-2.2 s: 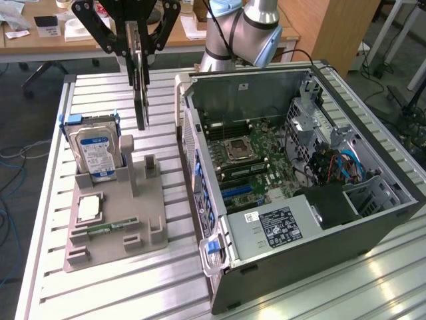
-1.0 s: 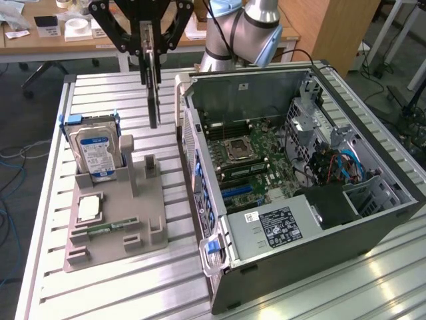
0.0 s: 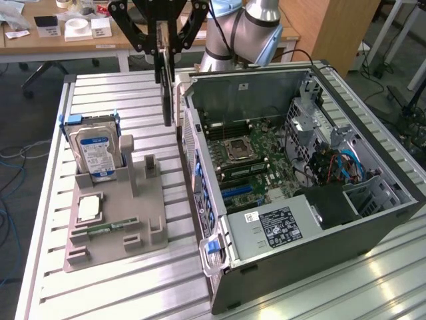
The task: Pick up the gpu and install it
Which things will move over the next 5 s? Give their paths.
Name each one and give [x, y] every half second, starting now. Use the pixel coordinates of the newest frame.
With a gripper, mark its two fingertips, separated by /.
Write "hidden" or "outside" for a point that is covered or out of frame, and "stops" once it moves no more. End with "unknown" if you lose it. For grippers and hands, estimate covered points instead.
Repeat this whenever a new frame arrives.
graphics card: [166, 81] [172, 80] [177, 80] [181, 79] [186, 79] [189, 79] [192, 78] [193, 78] [198, 78] [205, 78] [211, 77]
black two-finger gripper: [158, 83]/[172, 81] [163, 82]/[177, 81] [168, 82]/[182, 81] [173, 81]/[187, 80] [177, 81]/[191, 80] [181, 81]/[194, 80] [184, 81]/[197, 79] [185, 81]/[198, 79] [190, 80]/[203, 79] [196, 80]/[209, 78] [202, 79]/[216, 78]

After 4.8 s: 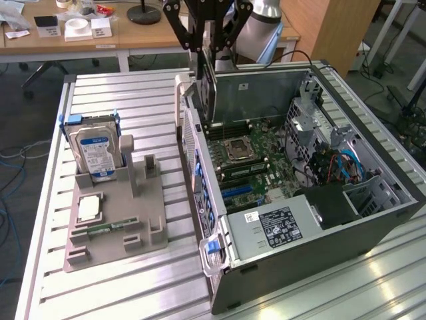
graphics card: [208, 77] [215, 77] [222, 77] [228, 76] [235, 76] [241, 75] [246, 75] [252, 74] [257, 73] [261, 73] [266, 72]
black two-finger gripper: [200, 79]/[213, 78] [207, 79]/[220, 78] [213, 78]/[227, 77] [220, 78]/[234, 77] [227, 77]/[240, 76] [233, 76]/[246, 75] [238, 76]/[252, 75] [244, 76]/[257, 74] [249, 75]/[262, 74] [254, 75]/[267, 73] [259, 75]/[271, 73]

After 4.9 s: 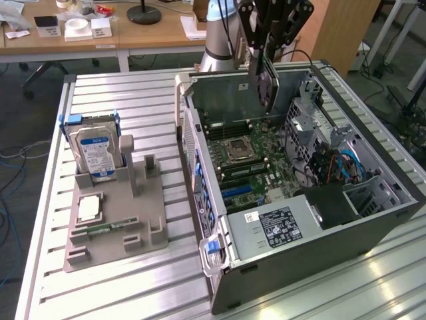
graphics card: [265, 72] [270, 71] [276, 71] [282, 70] [288, 69] [293, 69] [298, 69] [304, 68] [308, 68] [311, 68] [315, 68]
black two-finger gripper: [258, 75]/[270, 73] [263, 74]/[276, 73] [270, 74]/[282, 72] [277, 73]/[289, 72] [284, 73]/[295, 71] [289, 72]/[300, 71] [295, 72]/[306, 70] [300, 71]/[311, 70] [304, 71]/[315, 70] [308, 71]/[319, 70] [312, 71]/[322, 70]

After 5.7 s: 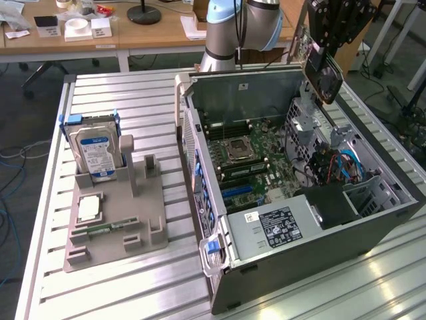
graphics card: [319, 67] [320, 69] [320, 72] [320, 74] stops
black two-finger gripper: [317, 71]/[328, 69] [317, 73]/[328, 72] [318, 76]/[328, 74] [318, 78]/[328, 76] stops

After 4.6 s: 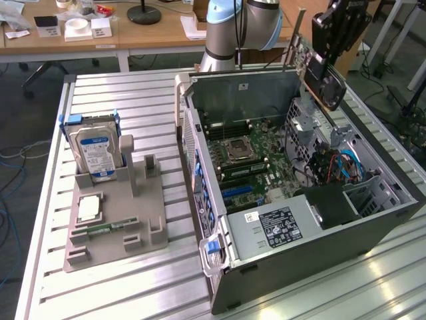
graphics card: [318, 75] [317, 74] [316, 74] [315, 73] [314, 73] [313, 73] [312, 73] [311, 73] [310, 73] stops
black two-finger gripper: [318, 81]/[328, 77] [318, 81]/[327, 77] [318, 81]/[327, 76] [318, 81]/[326, 76] [317, 81]/[326, 76] [317, 82]/[324, 76] [316, 82]/[323, 76] [316, 82]/[321, 76] [315, 82]/[320, 76] stops

